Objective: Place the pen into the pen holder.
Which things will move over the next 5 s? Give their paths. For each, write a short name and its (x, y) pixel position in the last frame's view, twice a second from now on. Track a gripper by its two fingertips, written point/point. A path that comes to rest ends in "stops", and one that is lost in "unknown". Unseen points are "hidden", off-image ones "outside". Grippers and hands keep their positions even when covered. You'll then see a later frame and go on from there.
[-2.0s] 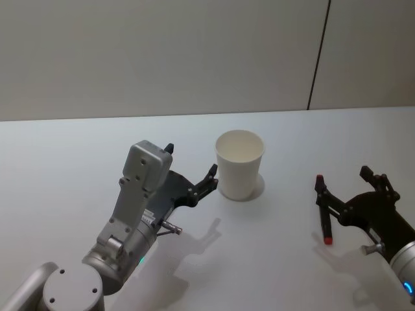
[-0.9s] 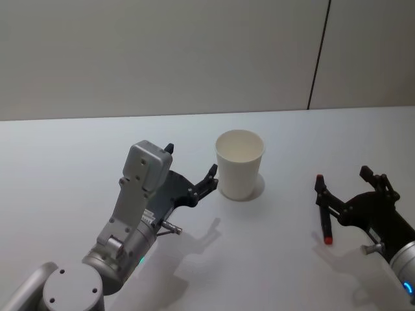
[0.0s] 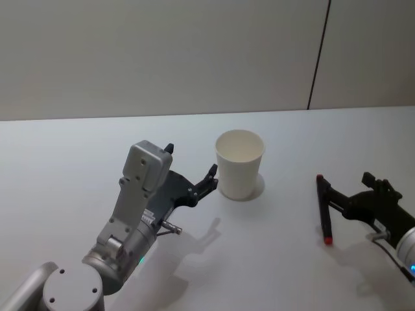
black marker with red ends: (324, 209) (324, 209) (324, 209) (324, 209) (324, 209) (324, 209) (324, 209) (325, 208) (328, 202) (331, 195) (332, 180)
right gripper: (323, 183)/(367, 176) (318, 183)/(361, 177) (313, 183)/(350, 178) (308, 184)/(339, 179) (303, 184)/(329, 180) (300, 185)/(321, 182) (301, 186)/(316, 183) (310, 186)/(324, 182) (313, 179)/(325, 176) (316, 173)/(326, 169) (318, 156)/(328, 152)

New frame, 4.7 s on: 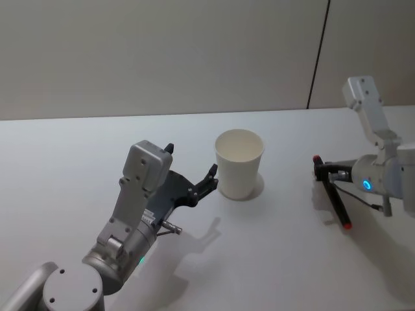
black marker with red ends: (332, 192) (332, 171) (330, 150) (318, 129) (298, 109) (281, 97) (267, 90) (257, 86) (252, 87) (247, 87) (238, 106)
right gripper: (317, 170)/(327, 167) (318, 147)/(328, 143) (316, 124)/(328, 119) (305, 102)/(317, 97) (285, 84)/(297, 78) (266, 72)/(278, 65) (252, 65)/(265, 58) (242, 62)/(254, 54) (237, 62)/(249, 54) (232, 63)/(244, 54) (222, 77)/(235, 68)

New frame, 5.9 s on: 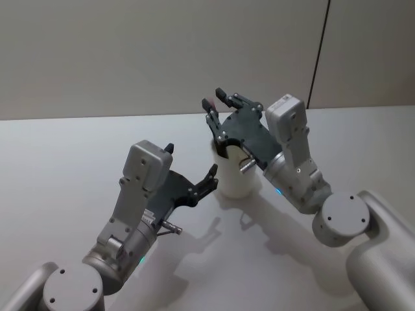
black marker with red ends: (222, 141) (237, 150) (241, 152) stops
left gripper: (171, 146)/(215, 167) (171, 146)/(215, 167) (171, 146)/(215, 167) (171, 146)/(215, 167) (171, 146)/(215, 167) (171, 146)/(215, 167) (171, 146)/(215, 167) (168, 147)/(213, 167) (158, 153)/(202, 171) (147, 159)/(192, 175) (134, 168)/(180, 182)
right gripper: (205, 102)/(219, 92) (204, 109)/(235, 87) (216, 114)/(255, 87) (242, 116)/(284, 91) (273, 120)/(316, 98) (291, 130)/(335, 111) (306, 142)/(351, 124) (319, 151)/(363, 135) (320, 153)/(365, 137) (321, 154)/(366, 139) (322, 155)/(368, 140)

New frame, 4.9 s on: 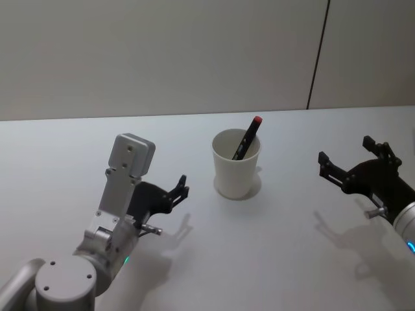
black and silver pen: hidden hidden (123, 220) (123, 220) (123, 220) (123, 220) (124, 220) (123, 217) (120, 206) (120, 186) (132, 162)
left gripper: (138, 163)/(184, 178) (119, 188)/(164, 199) (101, 213)/(145, 220) (92, 223)/(136, 227) (89, 227)/(132, 230) (101, 230)/(129, 232) (113, 233)/(125, 234) (116, 230)/(123, 231) (113, 218)/(120, 220) (113, 200)/(120, 201) (123, 177)/(131, 179)

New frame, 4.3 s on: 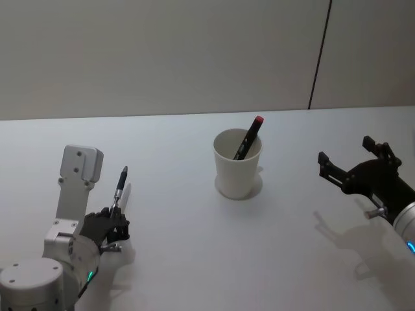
black and silver pen: (118, 195) (123, 173) (145, 146) (181, 143) (217, 139) (247, 141) (269, 150) (281, 154) stops
left gripper: (112, 208)/(119, 209) (116, 187)/(123, 189) (134, 163)/(142, 165) (164, 160)/(172, 163) (194, 157)/(202, 161) (220, 158)/(229, 163) (239, 167)/(249, 172) (249, 170)/(260, 175) stops
right gripper: (322, 155)/(368, 140) (322, 155)/(368, 140) (322, 155)/(368, 140) (322, 155)/(368, 140) (322, 155)/(368, 140) (322, 155)/(368, 140) (322, 155)/(368, 140) (321, 155)/(367, 140) (320, 159)/(364, 142) (318, 166)/(359, 148) (316, 175)/(353, 155)

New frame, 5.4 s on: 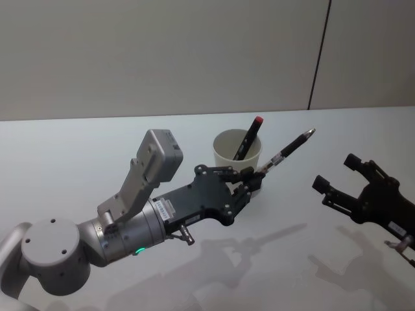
right gripper: (318, 182)/(350, 160) (317, 181)/(342, 160) (308, 174)/(328, 157) (295, 169)/(313, 155) (282, 168)/(297, 154) (280, 164)/(294, 150) (287, 158)/(300, 144) (289, 154)/(300, 143) (289, 152)/(299, 143) (288, 150)/(296, 142) (287, 148)/(294, 142)

